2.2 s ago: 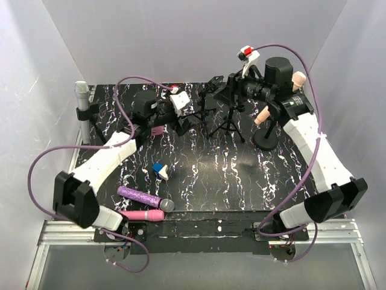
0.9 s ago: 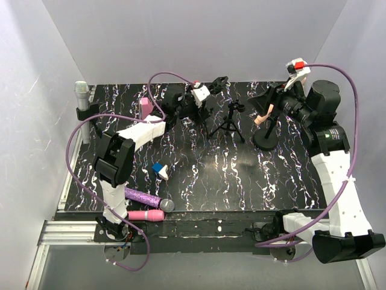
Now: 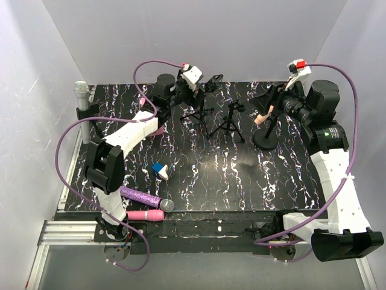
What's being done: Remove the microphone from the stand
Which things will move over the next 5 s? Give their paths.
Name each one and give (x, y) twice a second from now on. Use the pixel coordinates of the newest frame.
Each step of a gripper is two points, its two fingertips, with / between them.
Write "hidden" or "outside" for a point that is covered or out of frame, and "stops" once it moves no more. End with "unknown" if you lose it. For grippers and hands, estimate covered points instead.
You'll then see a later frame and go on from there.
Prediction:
peach microphone: (280, 97) (280, 97) (280, 97) (280, 97) (280, 97) (280, 97) (280, 97) (280, 97) (280, 98) (279, 100) (266, 102)
black round-base microphone stand: (270, 128) (270, 128) (270, 128) (270, 128) (270, 128) (270, 128) (270, 128) (270, 128) (268, 130) (267, 133) (247, 141)
robot's left gripper: (195, 84)/(207, 95) (201, 96)/(203, 99) (200, 98)/(201, 99) (199, 98)/(201, 99) (189, 102)/(202, 111) (197, 72)/(211, 86) (238, 101)/(244, 116) (259, 103)/(266, 118) (268, 108)/(274, 116) (267, 112)/(270, 118) (257, 120)/(260, 125)
robot's right gripper: (251, 99)/(261, 96) (252, 101)/(263, 98) (253, 102)/(263, 100) (254, 101)/(264, 100) (260, 92)/(271, 89) (295, 86)/(310, 92) (291, 76)/(302, 82) (287, 82)/(295, 87) (287, 87)/(294, 92) (289, 98)/(302, 100) (278, 131)/(288, 124)

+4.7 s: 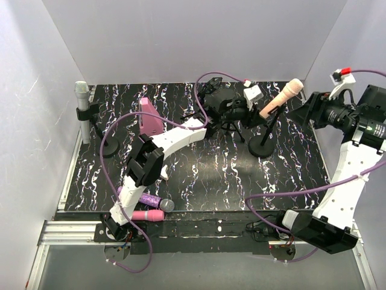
peach microphone: (279, 100) (259, 103) (244, 106) (231, 106) (224, 107) (216, 106) (189, 110) (165, 119) (172, 154) (164, 182) (155, 193)
black round-base microphone stand: (266, 134) (238, 145) (226, 147) (220, 146) (221, 145) (228, 144) (230, 145) (232, 146) (235, 147) stops
robot's left gripper: (265, 116)/(268, 121) (244, 119)/(246, 124) (229, 120)/(231, 125) (218, 121)/(220, 126) (212, 122)/(214, 127) (198, 97)/(200, 103) (174, 96)/(177, 104) (146, 122)/(149, 130) (156, 146)/(155, 154) (149, 171)/(146, 177) (138, 187)/(135, 192)
robot's right gripper: (287, 113)/(300, 111) (270, 137)/(278, 128) (246, 134)/(253, 123) (228, 131)/(233, 122) (222, 126)/(222, 126) (225, 126)/(225, 126) (223, 138)/(228, 128) (225, 146)/(232, 133) (227, 144)/(235, 132) (227, 141)/(236, 129) (228, 140)/(237, 130)

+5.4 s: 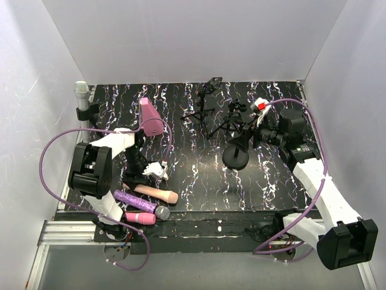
black round-base microphone stand: (236, 147) (237, 147) (239, 147) (239, 147) (237, 149) (224, 153) (211, 157) (210, 157) (211, 158) stops
robot's left gripper: (139, 180)/(133, 190) (174, 141)/(168, 159) (212, 130)/(215, 148) (236, 129)/(245, 141) (246, 133)/(248, 136) (234, 140)/(234, 142) (221, 153)/(220, 155) (218, 159)/(217, 162) (219, 162)/(218, 164) (220, 160)/(219, 163) (219, 150)/(219, 152)
robot's right gripper: (229, 140)/(238, 129) (233, 135)/(245, 124) (257, 132)/(272, 125) (261, 133)/(274, 130) (262, 144)/(276, 142) (252, 148)/(260, 149) (234, 151)/(236, 155) (224, 151)/(226, 156) (220, 155)/(221, 157) (218, 156)/(218, 156) (219, 151)/(219, 151)

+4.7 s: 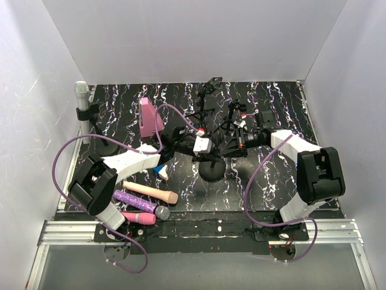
black round-base microphone stand: (212, 158) (213, 161) (212, 162) (201, 150) (201, 152) stops
robot's left gripper: (221, 156)/(220, 159) (216, 146)/(216, 148) (216, 149)/(216, 151) (207, 140)/(207, 143) (206, 143)/(206, 145) stops
robot's right gripper: (219, 155)/(219, 155) (218, 149)/(218, 149) (219, 155)/(219, 155) (225, 173)/(225, 156) (211, 155)/(216, 150) (210, 149)/(212, 149) (209, 150)/(211, 150) (210, 151)/(214, 147) (208, 144)/(211, 137) (208, 151)/(208, 147) (209, 153)/(209, 152)

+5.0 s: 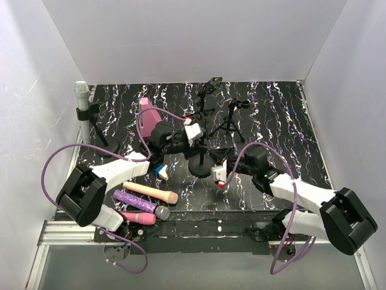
black round-base microphone stand: (201, 154) (203, 156) (203, 156) (203, 156) (203, 156) (203, 156) (203, 156) (203, 156) (208, 156) (254, 144) (266, 126)
robot's left gripper: (206, 145)/(207, 148) (204, 140)/(209, 152) (189, 141)/(197, 163) (184, 117)/(197, 140) (188, 108)/(203, 123) (194, 123)/(204, 135) (186, 125)/(200, 142) (164, 116)/(182, 133) (166, 123)/(182, 142) (170, 120)/(184, 140) (163, 113)/(175, 137)
robot's right gripper: (209, 154)/(209, 152) (216, 175)/(213, 168) (224, 181)/(221, 173) (214, 138)/(219, 124) (203, 124)/(207, 118) (204, 129)/(204, 128) (204, 145)/(210, 137) (201, 151)/(210, 140) (207, 142)/(207, 141) (256, 129)/(259, 128) (270, 112)/(273, 112)

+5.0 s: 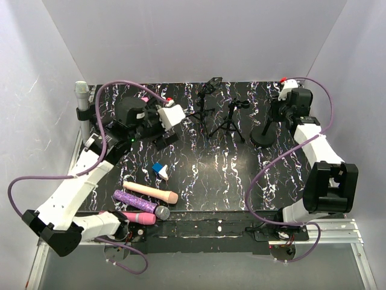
silver-white microphone: (83, 111) (83, 111) (83, 111) (90, 108) (100, 103) (136, 107) (172, 110) (196, 113) (191, 117) (188, 116) (187, 112)
black round-base microphone stand: (101, 134) (101, 134) (101, 134) (104, 135) (108, 135) (139, 139) (170, 144) (191, 142) (189, 144) (189, 143) (191, 141)
robot's left gripper: (161, 111)/(174, 135) (86, 92)/(116, 100) (72, 121)/(100, 122) (80, 123)/(100, 122) (100, 113)/(107, 113) (131, 118)/(136, 120) (160, 111)/(163, 115) (191, 121)/(192, 127) (186, 114)/(192, 133) (192, 92)/(198, 109) (197, 101)/(199, 108)
robot's right gripper: (269, 112)/(273, 112) (272, 98)/(288, 97) (268, 91)/(284, 90) (257, 90)/(273, 86) (245, 98)/(260, 92) (238, 110)/(249, 101) (234, 119)/(243, 108) (239, 126)/(249, 114) (238, 131)/(246, 119) (226, 131)/(231, 118) (212, 129)/(214, 112)

